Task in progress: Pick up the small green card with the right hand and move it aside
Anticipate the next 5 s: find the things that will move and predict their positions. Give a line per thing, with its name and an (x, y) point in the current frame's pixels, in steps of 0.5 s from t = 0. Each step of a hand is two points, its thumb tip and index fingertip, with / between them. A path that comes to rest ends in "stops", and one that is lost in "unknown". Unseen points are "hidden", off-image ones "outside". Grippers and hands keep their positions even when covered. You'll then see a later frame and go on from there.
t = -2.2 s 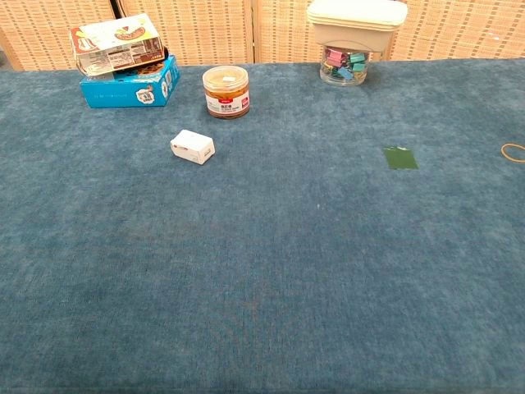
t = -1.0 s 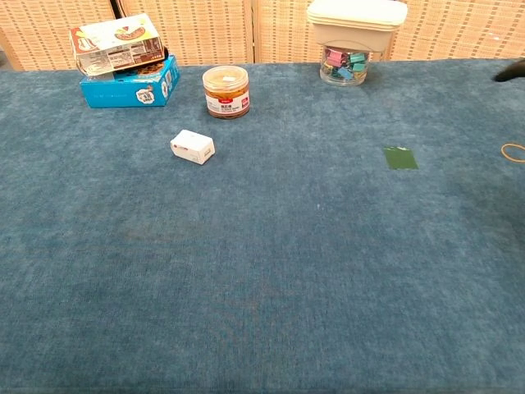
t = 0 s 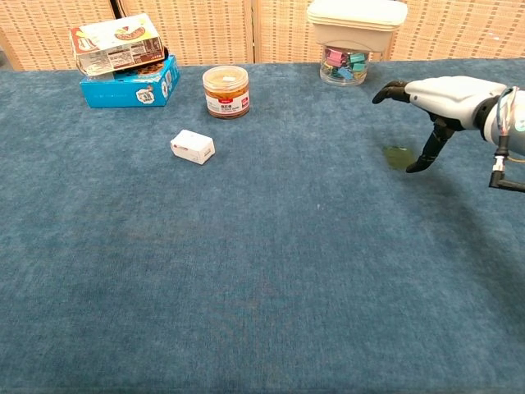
right robot hand: (408, 171)/(373, 102) (394, 172)/(363, 105) (392, 167)/(361, 101) (392, 171)/(361, 105) (393, 169)/(365, 104) (396, 162)/(370, 101) (395, 161)/(377, 119) (396, 168)/(382, 134) (395, 164)/(385, 140) (393, 160)/(387, 144) (392, 160)/(387, 147)

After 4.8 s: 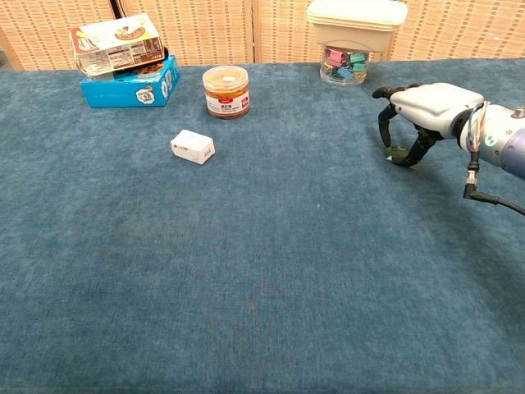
small green card: (401, 158) (401, 158) (401, 158) (401, 158) (401, 158) (403, 156) (407, 139) (424, 99) (431, 82) (490, 106) (520, 111)
right robot hand: (393, 161)/(388, 146) (390, 159)/(386, 149) (390, 161)/(389, 155) (390, 160)/(390, 156) (391, 160)/(391, 156) (395, 153)/(395, 149) (403, 129)/(404, 124) (425, 90)/(427, 85) (435, 72)/(436, 67) (482, 85)/(486, 80) outside

